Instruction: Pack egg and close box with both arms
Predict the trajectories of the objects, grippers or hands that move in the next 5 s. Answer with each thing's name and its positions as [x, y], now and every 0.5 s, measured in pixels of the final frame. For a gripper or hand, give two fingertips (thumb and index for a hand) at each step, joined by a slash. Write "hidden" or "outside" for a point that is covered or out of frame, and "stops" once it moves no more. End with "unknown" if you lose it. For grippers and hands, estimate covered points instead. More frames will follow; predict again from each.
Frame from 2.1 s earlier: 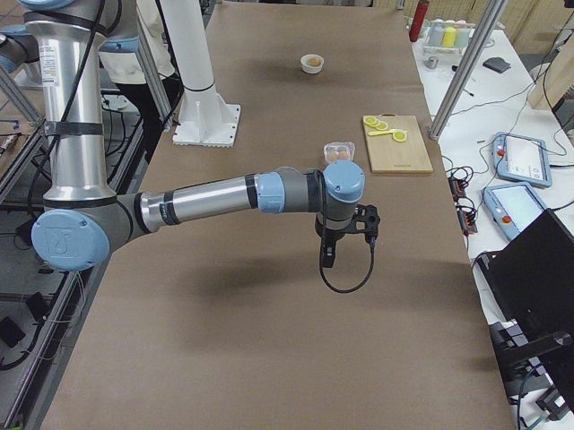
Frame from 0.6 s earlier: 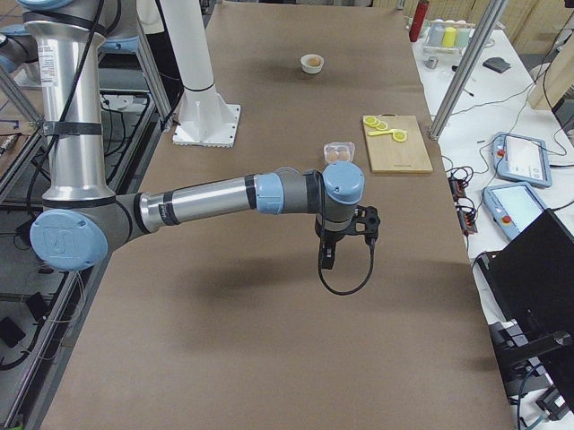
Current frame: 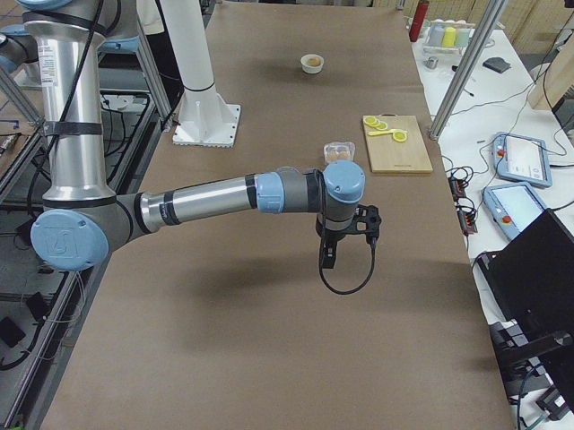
robot's left gripper: outside outside outside outside/[330, 2] [320, 14]/[320, 23] [312, 28]/[311, 37] [308, 36]/[306, 45] [305, 41]/[303, 50] [303, 44]/[301, 53] stops
robot's right gripper: [327, 233]/[326, 264] [329, 230]/[328, 260] [331, 224]/[328, 254] stops

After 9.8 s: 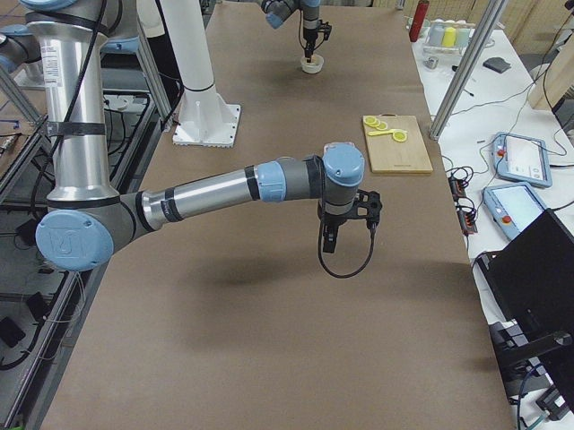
brown egg: [309, 59] [313, 56] [320, 63] [329, 78] [337, 99] [341, 116] [342, 126] [343, 135] [338, 139] [337, 143] [339, 146]
robot's left gripper: [299, 46]/[297, 52] [300, 43]/[298, 48] [314, 47]/[313, 50] [324, 64]/[325, 68] [328, 93]/[328, 96] [336, 109]/[336, 112] [335, 122]/[335, 126] [336, 128]/[336, 132] [331, 132]/[332, 137] stops

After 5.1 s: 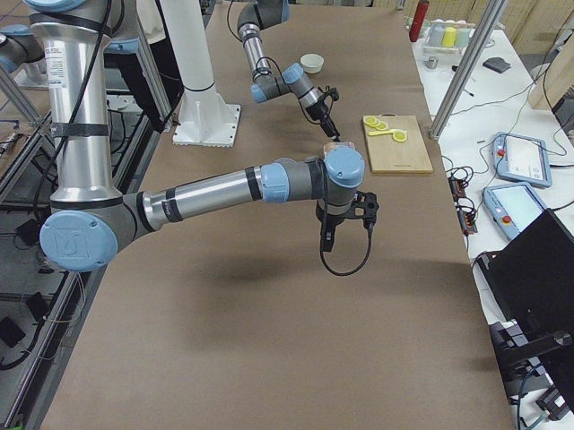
hand on the left: outside outside outside outside outside outside [57, 119]/[56, 125] [57, 116]/[57, 122] [55, 109]/[59, 116] [53, 103]/[62, 110] [25, 82]/[38, 89]
hand on the right: outside outside outside outside outside outside [71, 113]/[66, 125] [71, 108]/[66, 120] [71, 98]/[65, 110] [71, 88]/[64, 101] [50, 71]/[39, 80]
robot's left gripper: [332, 128]/[333, 134] [335, 113]/[336, 119] [329, 74]/[331, 80] [328, 44]/[331, 48] [329, 39]/[332, 43] [329, 38]/[332, 43] [331, 35]/[334, 39] [332, 31]/[335, 36] [331, 29]/[335, 35] [334, 6]/[335, 15] outside
robot's right gripper: [327, 218]/[325, 247] [327, 209]/[325, 237] [329, 185]/[327, 211] [334, 181]/[332, 203] [337, 176]/[337, 177] [338, 165]/[338, 165] [340, 144]/[340, 144] [339, 125]/[339, 125] [347, 115]/[344, 129] [354, 135]/[353, 155] [349, 175]/[355, 195]

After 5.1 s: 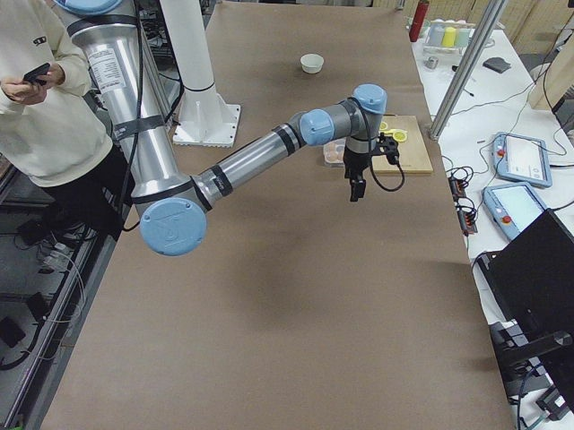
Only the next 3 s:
hand on the left: [22, 80]/[36, 87] [20, 84]/[29, 90] [17, 88]/[23, 94] [15, 89]/[20, 95] [14, 87]/[20, 93] stops
hand on the right: [48, 69]/[37, 78] [40, 72]/[34, 83] [32, 75]/[32, 88] [28, 75]/[31, 90] [28, 74]/[32, 90] stops
robot's right gripper: [348, 180]/[354, 201] [339, 225]/[344, 253] [324, 249]/[326, 279] [319, 254]/[320, 285] stops

